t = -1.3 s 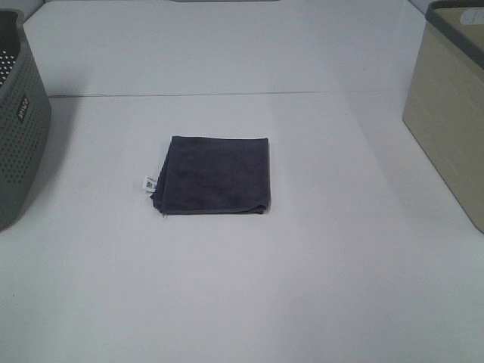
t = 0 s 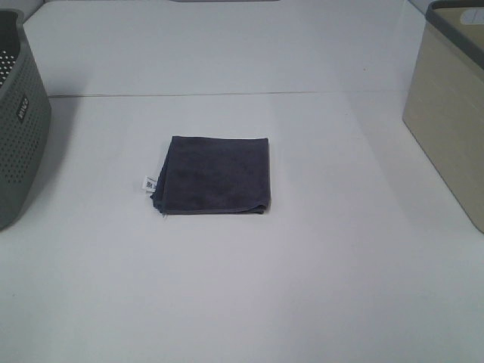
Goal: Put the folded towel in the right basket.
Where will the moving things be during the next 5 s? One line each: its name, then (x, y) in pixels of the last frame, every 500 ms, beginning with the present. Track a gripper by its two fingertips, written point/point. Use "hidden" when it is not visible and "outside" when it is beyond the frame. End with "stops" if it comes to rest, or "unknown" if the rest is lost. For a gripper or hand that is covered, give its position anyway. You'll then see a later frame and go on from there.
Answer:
dark folded towel: (214, 175) (214, 175) (214, 175) (214, 175) (214, 175) (214, 175) (214, 175) (214, 175) (214, 175) (214, 175) (201, 174)
black robot gripper: outside outside outside outside outside outside (455, 99)/(482, 132) (358, 115)/(421, 147) (301, 135)/(353, 164) (251, 151)/(295, 178) (228, 165)/(257, 181)

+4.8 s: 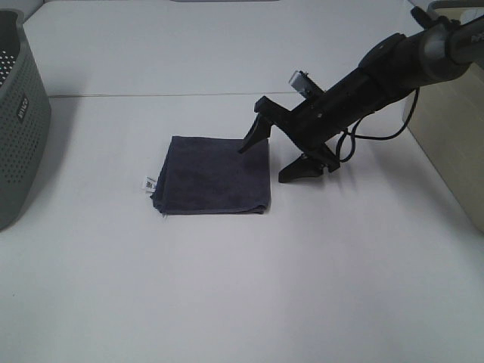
dark folded towel: (214, 175) (184, 173) (209, 150) (270, 91) hidden hidden hidden hidden hidden hidden hidden
black robot gripper: (240, 152)/(281, 180) (213, 181)/(225, 182) (231, 147)/(243, 148) (277, 59)/(287, 62) outside outside outside outside outside outside outside

